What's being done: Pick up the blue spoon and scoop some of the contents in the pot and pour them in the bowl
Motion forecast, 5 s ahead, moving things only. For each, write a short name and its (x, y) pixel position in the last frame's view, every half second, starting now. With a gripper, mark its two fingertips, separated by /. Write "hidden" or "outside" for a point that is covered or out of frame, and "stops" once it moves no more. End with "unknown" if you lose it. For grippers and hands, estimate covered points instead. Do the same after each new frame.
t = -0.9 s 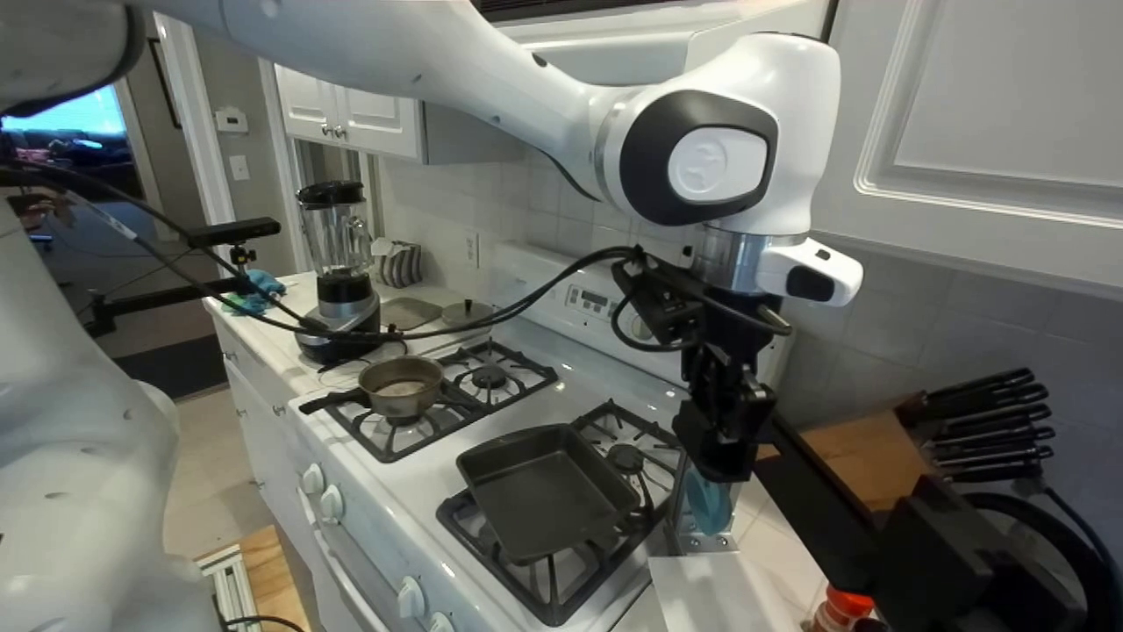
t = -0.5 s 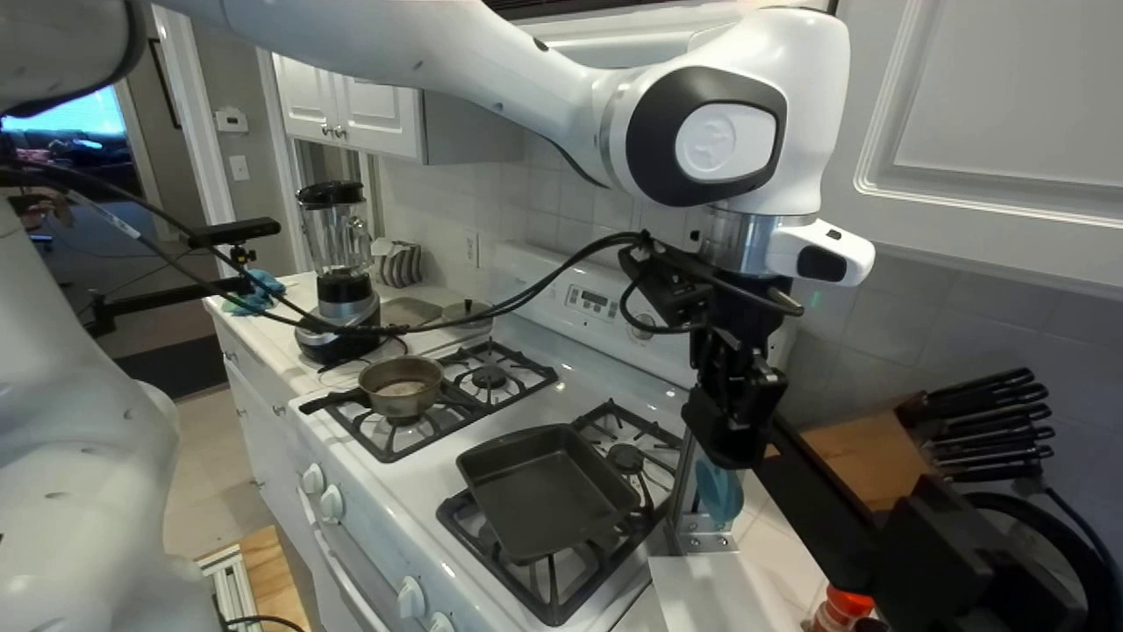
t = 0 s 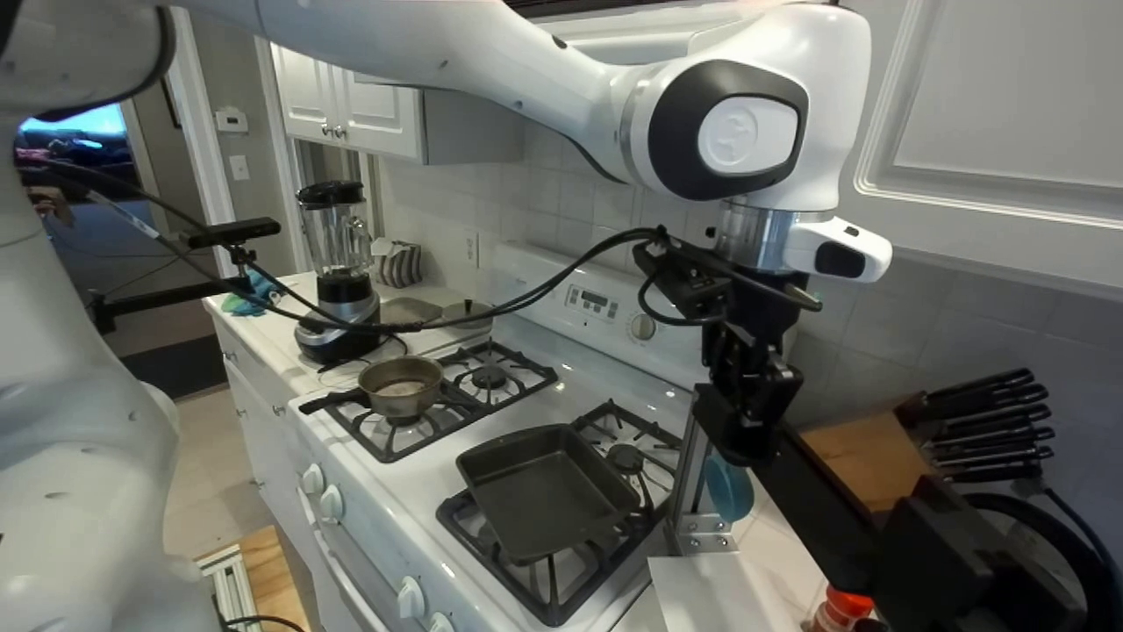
blue spoon: (728, 476) (751, 486) (762, 491) (770, 492) stops
gripper: (741, 442)/(721, 417) (765, 451)/(744, 425) (779, 455)/(757, 429) (788, 455)/(765, 430) (793, 456)/(770, 430) (799, 457)/(762, 417) (804, 456)/(758, 407) (807, 459)/(755, 407) (815, 412)/(753, 362) (790, 408)/(719, 356) (728, 396)/(648, 342)

